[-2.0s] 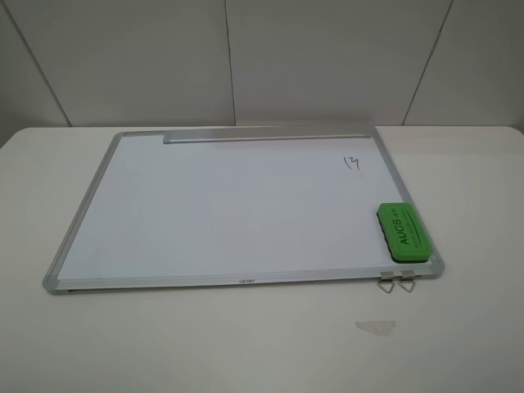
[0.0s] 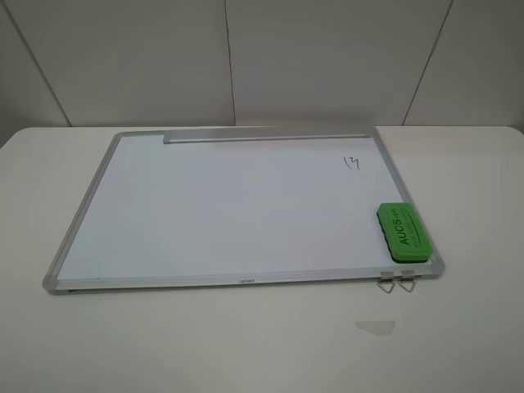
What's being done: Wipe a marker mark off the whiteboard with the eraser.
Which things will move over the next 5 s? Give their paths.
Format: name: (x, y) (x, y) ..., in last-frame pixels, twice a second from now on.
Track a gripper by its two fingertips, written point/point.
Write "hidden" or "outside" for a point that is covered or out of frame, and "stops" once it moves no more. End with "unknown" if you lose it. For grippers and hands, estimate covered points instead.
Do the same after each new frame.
green whiteboard eraser: (404, 233) (404, 233) (404, 233) (404, 233) (404, 233) (404, 233) (404, 233) (404, 233) (401, 229) (400, 202) (400, 175)
black robot gripper: outside (496, 169)/(522, 166) (425, 184)/(487, 181) (401, 208)/(456, 201) (377, 231)/(426, 221) (375, 229)/(425, 224) (375, 230)/(425, 226) (378, 234)/(424, 229) (382, 237)/(423, 232) (382, 209)/(423, 204) (381, 181)/(423, 177)

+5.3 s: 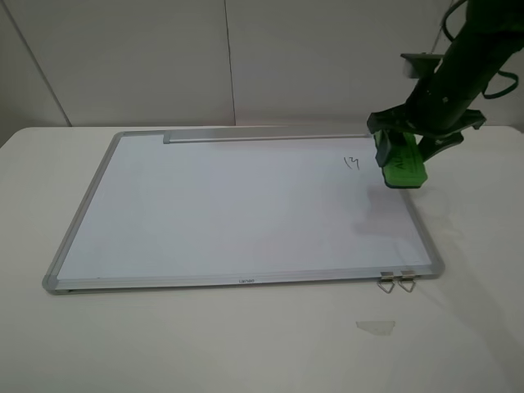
green whiteboard eraser: (400, 160) (379, 158) (367, 164) (342, 169) (318, 174) (368, 162) (343, 167) (324, 166) (347, 154) (341, 153) (321, 157)
black robot gripper: (381, 165)/(423, 161) (363, 166)/(399, 160) (352, 172)/(386, 165) (328, 178)/(360, 167) (305, 184)/(335, 170) (353, 170)/(386, 162) (329, 175)/(360, 165) (309, 174)/(342, 164) (332, 162)/(364, 157) (326, 161)/(358, 157) (305, 165)/(338, 159)

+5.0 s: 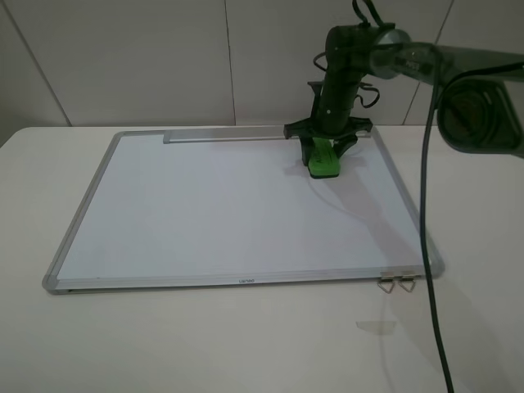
green whiteboard eraser: (321, 157) (330, 133) (381, 133) (401, 189) (398, 219) (394, 233) stops
black robot gripper: (305, 165)/(338, 159) (313, 141)/(348, 135) (360, 143)/(403, 136) (379, 196)/(423, 192) (377, 223)/(427, 221) (388, 238)/(447, 235) (438, 248)/(508, 239) (502, 288)/(522, 283) outside outside outside

